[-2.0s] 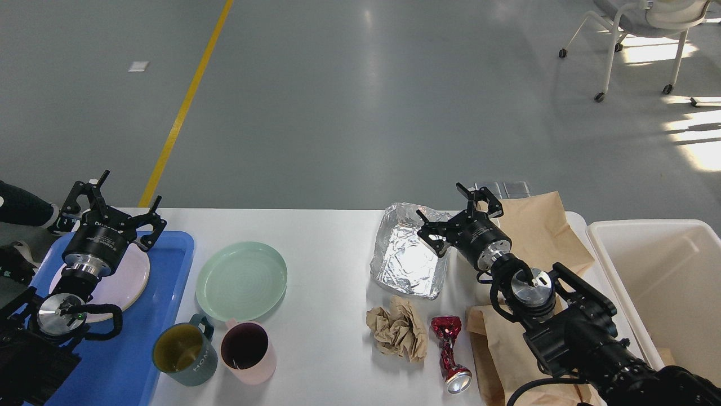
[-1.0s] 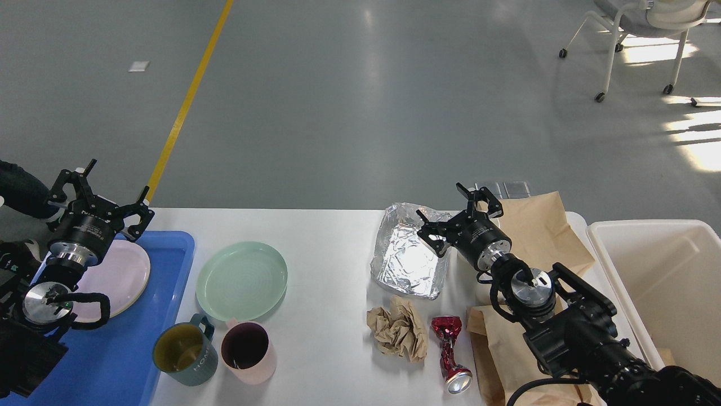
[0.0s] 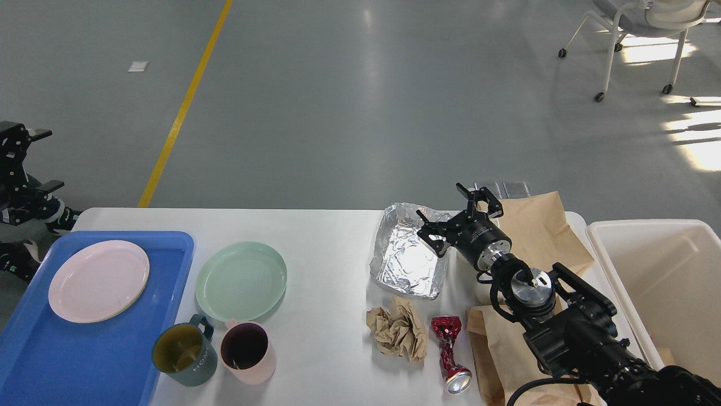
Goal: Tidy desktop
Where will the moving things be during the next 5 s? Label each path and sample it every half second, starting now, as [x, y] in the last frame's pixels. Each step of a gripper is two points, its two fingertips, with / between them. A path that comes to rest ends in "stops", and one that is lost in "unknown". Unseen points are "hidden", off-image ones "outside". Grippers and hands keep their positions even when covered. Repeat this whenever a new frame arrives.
dark teal mug: [186, 352] [186, 352] [186, 352] [186, 352] [186, 352] [186, 352] [186, 352] [186, 352] [183, 352] [191, 348] [201, 337]
robot's left gripper: [48, 134]/[56, 180] [59, 162]/[26, 202] [125, 219]/[70, 231] [146, 291]/[89, 290] [182, 330]/[130, 329] [182, 342]/[130, 338] [174, 345]/[128, 341] [165, 343]/[143, 342] [159, 342]/[149, 341] [162, 341]/[162, 341] [181, 323]/[181, 323]

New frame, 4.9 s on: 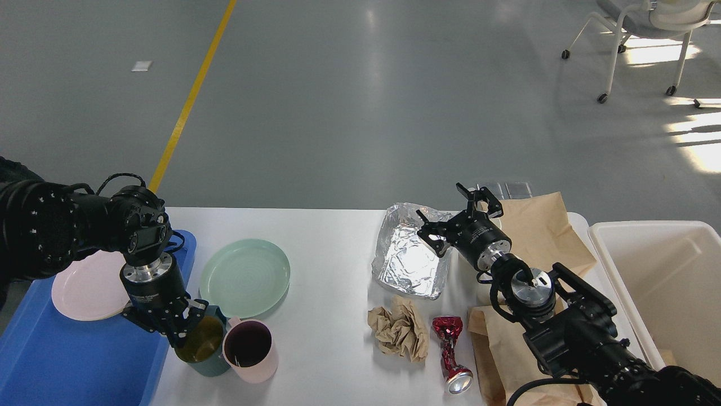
dark teal mug: [204, 342] [189, 321] [123, 303] [35, 332] [26, 358] [19, 378] [13, 378] stops
robot's left gripper: [180, 335]/[180, 335] [160, 317]/[160, 317] [85, 306]/[85, 306] outside outside outside outside outside [1, 356]/outside [71, 254]/[3, 256] [184, 256]/[129, 247]

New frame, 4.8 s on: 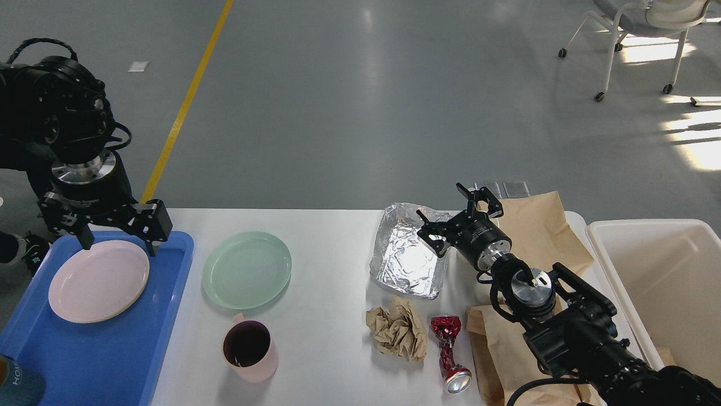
pink mug: [250, 350] [250, 350] [250, 350] [250, 350] [246, 354] [251, 341] [228, 296] [180, 248] [105, 288] [97, 324] [92, 356]
robot's left gripper: [149, 248]/[89, 241] [210, 300]/[160, 288] [243, 338]/[197, 327] [248, 337]/[206, 328] [220, 348]/[219, 348] [217, 350]/[217, 350] [243, 264]/[243, 264] [152, 247]/[151, 248] [72, 288]/[71, 288] [66, 343]/[65, 343] [59, 360]/[54, 361]

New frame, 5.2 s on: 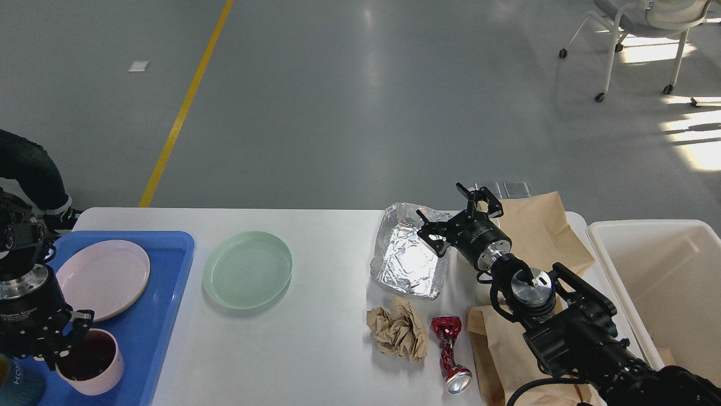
robot's left gripper: [60, 363]/[52, 364] [69, 356]/[36, 361] [67, 297]/[8, 304] [126, 241]/[73, 245] [181, 243]/[138, 245] [196, 283]/[154, 289] [218, 280]/[179, 289] [223, 286]/[185, 296] [225, 291]/[187, 301] [224, 297]/[191, 305] [217, 302]/[200, 307]

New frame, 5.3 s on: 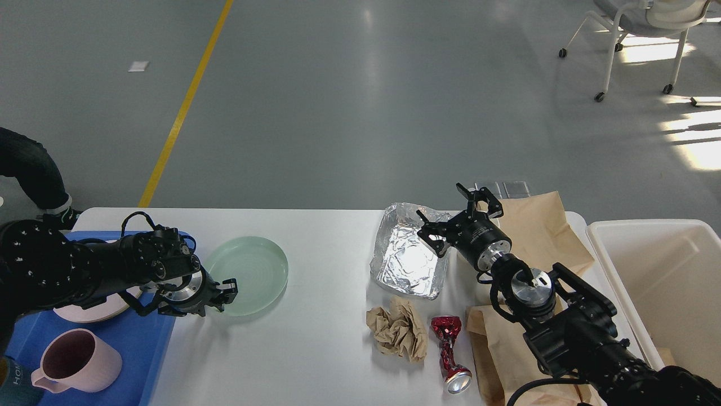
light green plate: [243, 276] [245, 288] [248, 300] [222, 282] [156, 234] [100, 218] [97, 247] [92, 259] [98, 271] [100, 280] [100, 280]
robot's left gripper: [217, 305]/[201, 309] [215, 316]/[207, 318] [208, 321]/[208, 321] [175, 280]/[175, 280] [98, 214]/[98, 214] [32, 233]/[32, 233] [40, 263]/[40, 263] [37, 280]/[37, 280] [49, 279]/[36, 286] [60, 270]/[18, 293] [21, 211]/outside

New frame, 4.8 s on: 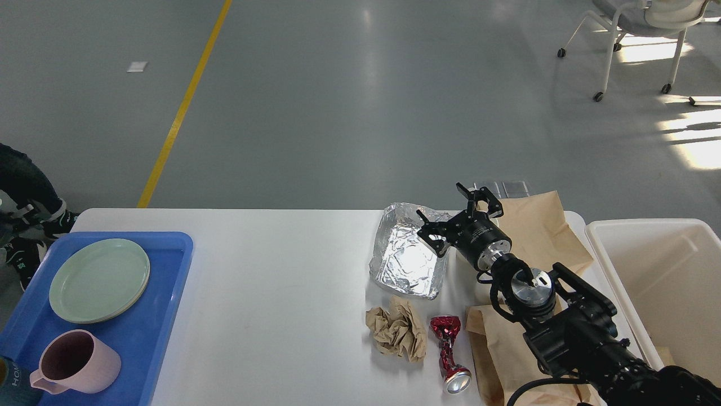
robot's left gripper: [35, 228]/outside [1, 174]/outside outside/[1, 199] [55, 120]/[91, 159] [77, 89]/[127, 117] [75, 85]/[127, 111] [88, 108]/[139, 132] [131, 146]/[176, 168] [138, 165]/[183, 186] stops

